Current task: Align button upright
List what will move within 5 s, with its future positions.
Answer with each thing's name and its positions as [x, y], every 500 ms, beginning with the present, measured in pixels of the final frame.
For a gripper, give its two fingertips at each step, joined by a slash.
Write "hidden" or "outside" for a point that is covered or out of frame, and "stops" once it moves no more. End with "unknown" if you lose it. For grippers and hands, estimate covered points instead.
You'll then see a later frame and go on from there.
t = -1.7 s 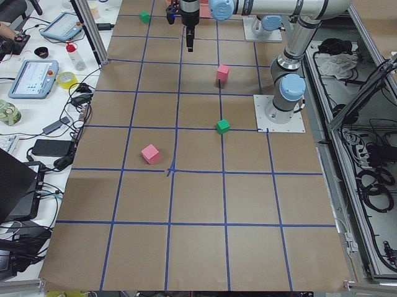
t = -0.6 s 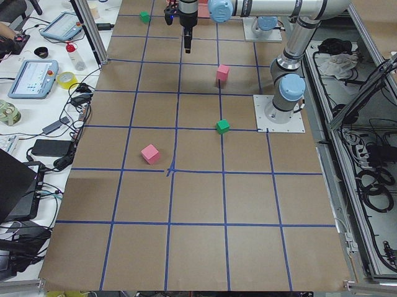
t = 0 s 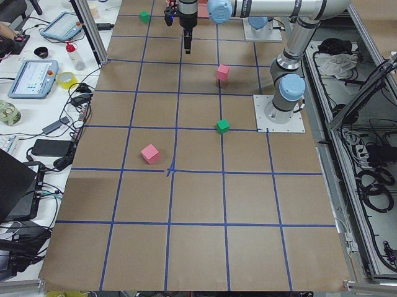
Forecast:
robot's right gripper: outside [188, 3]/outside [189, 7]/[190, 0] [190, 9]/[191, 2] [191, 10]/[192, 4] [190, 11]/[191, 4] [190, 11]/[191, 5] [190, 12]/[191, 6] [191, 10]/[191, 7] outside [179, 3]/outside

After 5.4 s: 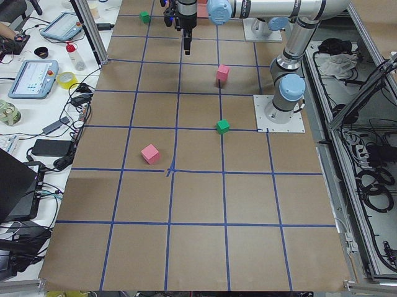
yellow-capped black push button: [179, 28] [180, 52] [184, 58] [187, 62] [188, 63] stops
robot's left gripper: [188, 55]/[189, 42] [188, 55]/[189, 42] [189, 56]/[190, 44] [190, 57]/[190, 45] [190, 57]/[191, 45] [190, 57]/[191, 45] [190, 57]/[191, 45] [190, 58]/[190, 45] [188, 66]/[187, 53] [180, 64]/[180, 51] [180, 57]/[181, 45]
robot's right gripper: [179, 32]/[180, 28] [180, 58]/[179, 54] [183, 63]/[182, 59] [185, 67]/[184, 63] [187, 68]/[186, 64] [188, 62]/[184, 53] [188, 25]/[184, 17] outside outside outside outside

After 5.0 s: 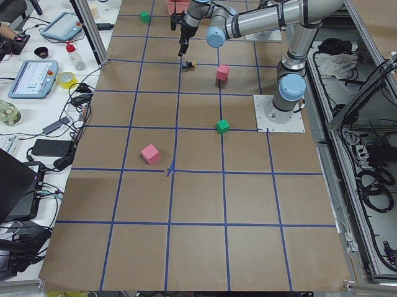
yellow-capped black push button: [189, 65] [189, 65] [189, 65] [188, 64] [187, 62] [187, 61] hidden hidden hidden [188, 53] [189, 55]
robot's left gripper: [180, 57]/[181, 45] [189, 58]/[188, 48] [189, 65]/[187, 54] [190, 70]/[189, 60] [191, 70]/[190, 63] [189, 64]/[188, 61] [185, 57]/[182, 54] [185, 49]/[181, 46] [189, 48]/[185, 46] [193, 54]/[188, 53] [193, 55]/[189, 54]

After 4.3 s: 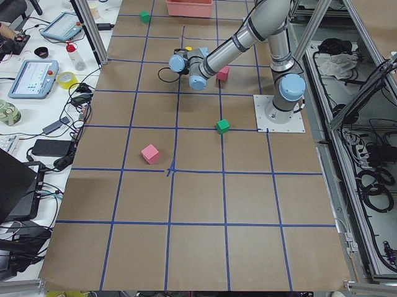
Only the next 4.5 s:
yellow-capped black push button: [188, 53] [189, 54] [190, 56] [190, 58] hidden hidden hidden hidden hidden [194, 61]
robot's left gripper: [191, 52]/[187, 51] [194, 55]/[189, 55] [193, 55]/[189, 55] [194, 56]/[189, 56] [198, 58]/[185, 57] [197, 60]/[184, 58] [192, 69]/[178, 65] [179, 82]/[169, 72] [170, 75]/[167, 63] [180, 59]/[178, 46]

